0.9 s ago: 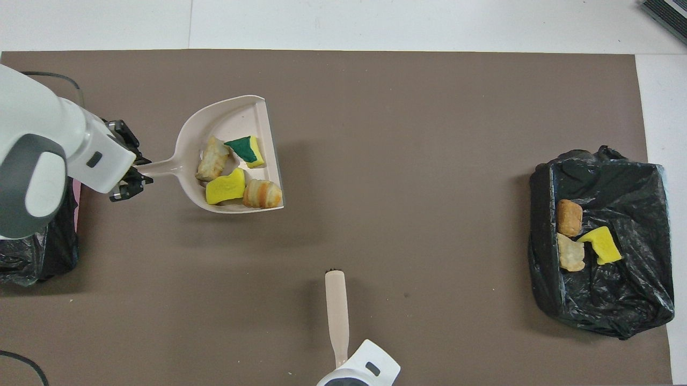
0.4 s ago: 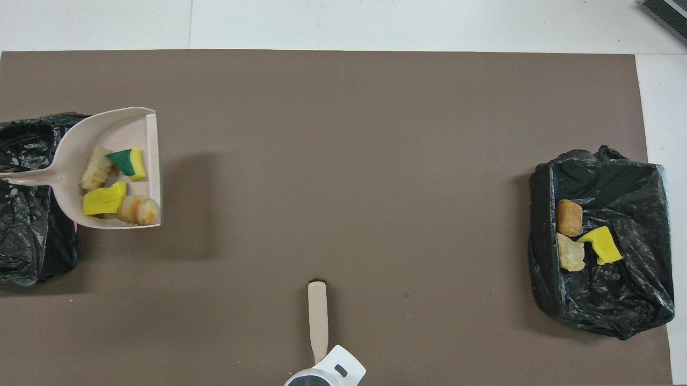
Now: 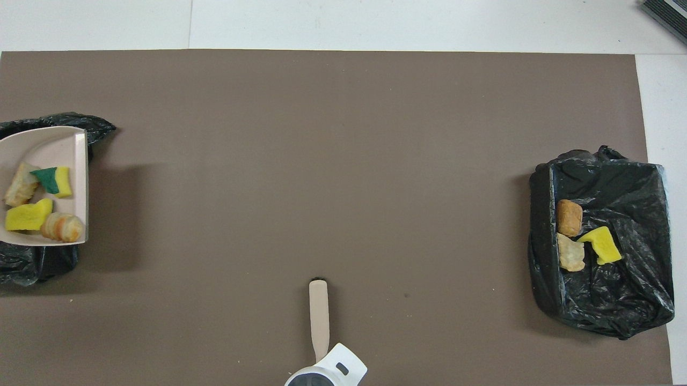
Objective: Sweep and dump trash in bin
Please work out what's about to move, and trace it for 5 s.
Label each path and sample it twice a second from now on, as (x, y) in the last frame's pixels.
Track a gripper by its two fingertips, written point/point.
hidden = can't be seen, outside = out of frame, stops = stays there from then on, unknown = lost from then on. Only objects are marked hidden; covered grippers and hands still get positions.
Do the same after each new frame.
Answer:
beige dustpan: (32, 187) (0, 194) (0, 197) hidden hidden (11, 167) (63, 133) (134, 128) (224, 144) (293, 165) (315, 172)
green and yellow sponge piece: (54, 180) (1, 190) hidden (8, 194) (9, 194) (9, 194) (9, 194) (9, 194) hidden (9, 194) (9, 194)
yellow sponge piece: (28, 216) hidden hidden (0, 228) hidden hidden hidden hidden hidden hidden hidden
small striped croissant: (62, 227) (8, 235) (3, 244) (10, 255) (16, 253) (16, 253) (16, 253) (16, 253) hidden (16, 253) (16, 253)
robot's left gripper: outside outside outside outside outside outside (5, 196)/outside (121, 193)/(103, 192) (214, 212)/(198, 209) (301, 220)/(287, 219) (325, 222)/(308, 222)
robot's right gripper: outside (359, 322)/(324, 319) (474, 214)/(432, 207) (579, 192)/(521, 187) (621, 197)/(559, 189) (666, 209)/(599, 195) (676, 214)/(609, 203) stops

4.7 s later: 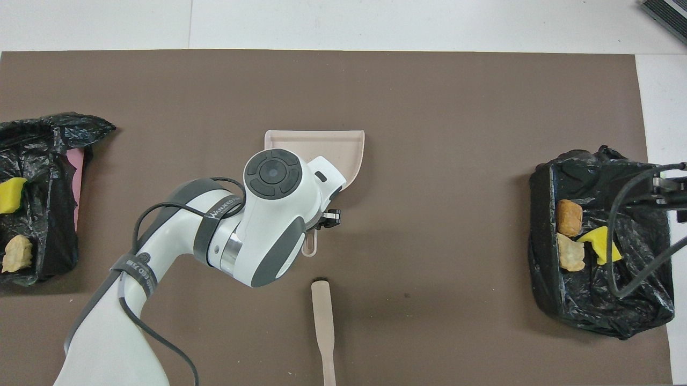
robot's left gripper: (316, 223)/(303, 223) (325, 212)/(296, 214) (279, 169)/(239, 179) (222, 153)/(179, 160) (160, 146)/(112, 149) (122, 152)/(69, 151) (100, 166)/(43, 165) (85, 172)/(26, 171) (83, 189)/(24, 188) (75, 190)/(14, 188) (75, 190)/(14, 188)

